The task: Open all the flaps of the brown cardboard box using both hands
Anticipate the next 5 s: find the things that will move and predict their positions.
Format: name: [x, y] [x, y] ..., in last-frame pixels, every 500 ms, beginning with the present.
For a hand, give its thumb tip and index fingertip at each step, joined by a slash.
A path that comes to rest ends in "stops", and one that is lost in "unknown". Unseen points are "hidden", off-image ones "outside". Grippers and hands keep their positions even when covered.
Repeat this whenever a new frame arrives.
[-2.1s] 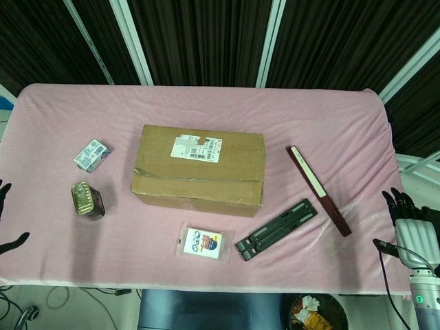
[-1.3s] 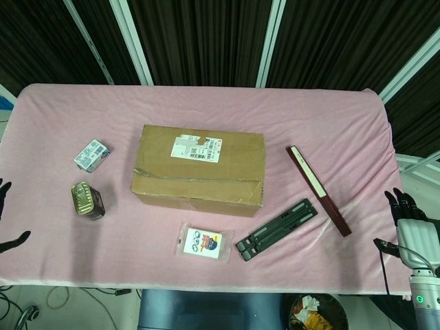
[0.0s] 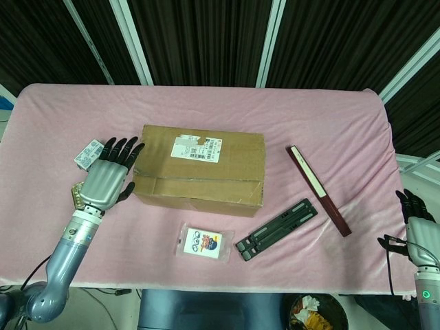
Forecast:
left robot hand: [133, 183]/[144, 144] [150, 175]/[161, 139] [158, 139]/[171, 100] [157, 111]/[168, 69] [159, 101]/[168, 54] [106, 157]/[106, 107] [48, 214]/[36, 167] [41, 226]/[25, 179] [41, 225]/[21, 179] stops
right robot hand: [378, 239]/[397, 191] [379, 238]/[399, 190] [379, 238]/[399, 191] [379, 238]/[401, 191] [381, 239]/[402, 192] [383, 235]/[404, 187] [357, 191]/[359, 155] [296, 149]/[283, 131] [254, 139]/[242, 127] [241, 143]/[229, 129] [234, 146]/[222, 128]

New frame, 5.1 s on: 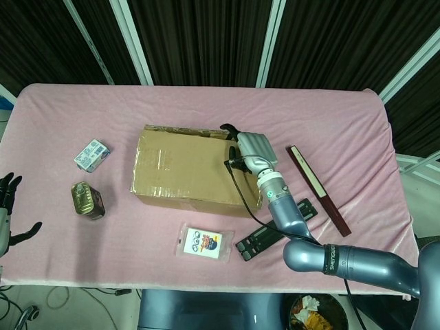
brown cardboard box: [198, 171] [199, 171] [197, 172] [195, 172] [193, 177] [198, 190] stops
left robot hand: [41, 223]/[21, 177] [41, 222]/[21, 176] [41, 221]/[21, 176] [41, 221]/[21, 176] [42, 221]/[22, 177] [43, 222]/[23, 177] [54, 217]/[44, 174] [95, 197]/[108, 163] [159, 185]/[179, 165] [186, 189]/[206, 174] [189, 183]/[207, 169]
right robot hand: [232, 146]/[221, 127] [215, 147]/[208, 115] [206, 167]/[205, 121] [189, 186]/[186, 137] [179, 221]/[170, 171] [173, 241]/[159, 190] [240, 213]/[230, 165] [351, 198]/[358, 154] [359, 201]/[369, 158] stops

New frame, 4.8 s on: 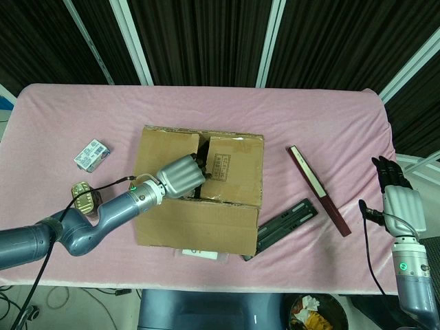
brown cardboard box: [197, 190] [192, 188] [190, 187] [184, 188] [181, 188] [181, 188] [181, 188] [181, 188] [181, 188] [182, 189] [186, 190]
left robot hand: [192, 189]/[210, 176] [184, 174]/[203, 159] [151, 169]/[170, 147] [96, 169]/[116, 146] [55, 175]/[69, 141] [34, 199]/[31, 148] [22, 224]/[1, 176] [27, 225]/[4, 180] [26, 223]/[2, 178] stops
right robot hand: [361, 200]/[373, 158] [360, 201]/[371, 159] [356, 203]/[366, 161] [353, 204]/[363, 163] [347, 201]/[354, 159] [319, 189]/[315, 148] [262, 179]/[245, 144] [203, 193]/[190, 164] [183, 194]/[169, 172] [189, 192]/[170, 171] [192, 197]/[173, 173]

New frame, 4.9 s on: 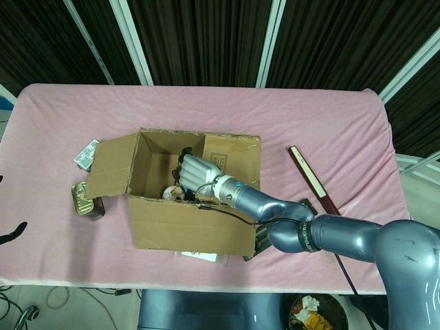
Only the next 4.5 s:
brown cardboard box: [186, 190] [186, 190] [186, 188] [191, 184] [199, 183] [198, 184] [199, 186] [207, 187] [211, 187] [204, 188]
left robot hand: [26, 223]/[2, 177] [27, 223]/[2, 177] [27, 223]/[3, 177] [27, 223]/[2, 177] [27, 223]/[3, 177] [27, 223]/[3, 177] [27, 223]/[2, 177] [26, 224]/[3, 178] [25, 227]/[4, 180] [23, 231]/[5, 183]
right robot hand: [192, 197]/[173, 173] [192, 197]/[174, 173] [195, 196]/[185, 166] [220, 183]/[207, 160] [238, 181]/[223, 155] [247, 183]/[228, 151] [267, 186]/[247, 148] [304, 193]/[290, 148] [338, 207]/[333, 152] [355, 217]/[355, 159]

